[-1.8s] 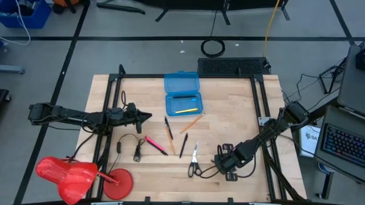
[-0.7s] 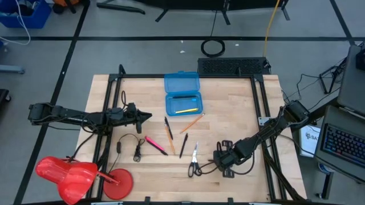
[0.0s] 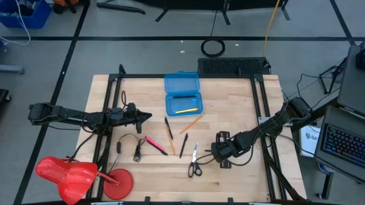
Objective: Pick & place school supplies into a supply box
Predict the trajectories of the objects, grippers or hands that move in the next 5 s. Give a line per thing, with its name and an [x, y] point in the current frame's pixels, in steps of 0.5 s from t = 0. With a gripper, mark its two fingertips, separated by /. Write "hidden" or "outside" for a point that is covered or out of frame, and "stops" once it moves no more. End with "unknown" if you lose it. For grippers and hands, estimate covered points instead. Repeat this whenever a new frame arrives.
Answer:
black pen: [216, 150] [213, 143] [206, 131] [202, 122] [198, 112] [194, 105] [192, 105] [191, 105] stops
robot's right gripper: [218, 152]/[218, 152] [215, 144]/[215, 143] [206, 130]/[206, 130] [195, 110]/[195, 109] [192, 97]/[192, 97] [191, 99]/[191, 99] [191, 103]/[191, 102] [190, 104]/[190, 103] [188, 105]/[188, 103] [186, 109]/[187, 107] [185, 133]/[185, 131]

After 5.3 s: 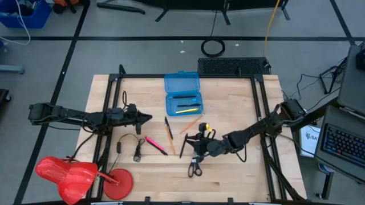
robot's right gripper: [185, 140]/[186, 137] [185, 145]/[185, 142] [184, 145]/[184, 143] [186, 146]/[186, 144] [196, 131]/[195, 129] [196, 127]/[196, 126] [193, 127]/[192, 123] [194, 125]/[193, 122] [194, 124]/[193, 121] [193, 125]/[193, 122] [193, 125]/[193, 125]

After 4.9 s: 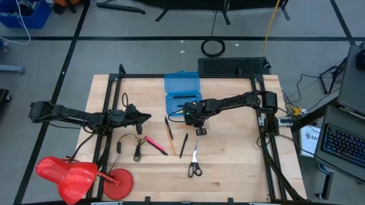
thin black pen: [184, 97] [184, 97] [184, 97] [184, 97] [184, 97] [184, 97] [184, 98] [184, 98] [184, 100] [185, 104] [185, 109]
robot's right gripper: [193, 125]/[193, 124] [191, 126]/[191, 126] [191, 127]/[191, 127] [190, 126]/[190, 126] [189, 126]/[189, 126] [187, 129]/[187, 125] [191, 131]/[190, 128] [194, 131]/[194, 131] [188, 130]/[188, 130] [187, 130]/[187, 130] [187, 134]/[187, 134]

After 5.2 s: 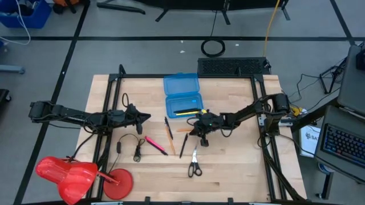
orange pencil: [192, 129] [192, 129] [192, 129] [192, 129] [191, 128] [190, 126] [190, 128] [190, 128] [189, 124] [188, 110] [187, 106]
robot's right gripper: [189, 134]/[189, 134] [198, 133]/[198, 128] [204, 130]/[204, 125] [205, 130]/[206, 125] [205, 130]/[205, 129] [204, 131]/[204, 131] [203, 131]/[203, 131] [201, 129]/[201, 129] [200, 124]/[200, 124] [197, 111]/[197, 111] [198, 106]/[198, 105]

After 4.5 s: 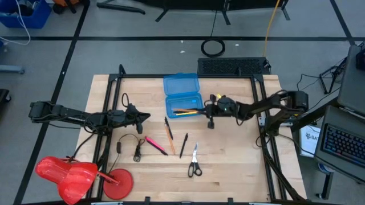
orange pencil: [188, 110] [187, 106] [187, 104] [186, 104] stops
robot's right gripper: [197, 111]/[197, 111] [198, 106]/[198, 105] [197, 105]/[197, 104] [197, 105]/[197, 103] [193, 121]/[193, 119] [191, 123]/[191, 121] [191, 129]/[191, 127] [191, 130]/[190, 128] [191, 132]/[191, 130] [196, 142]/[196, 140] [198, 150]/[197, 148]

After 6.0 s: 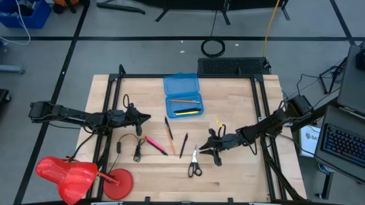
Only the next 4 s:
robot's right gripper: [199, 153]/[199, 150] [197, 157]/[196, 151] [196, 155]/[196, 150] [189, 150]/[189, 145] [187, 145]/[186, 140] [182, 150]/[180, 145] [184, 146]/[183, 141] stops

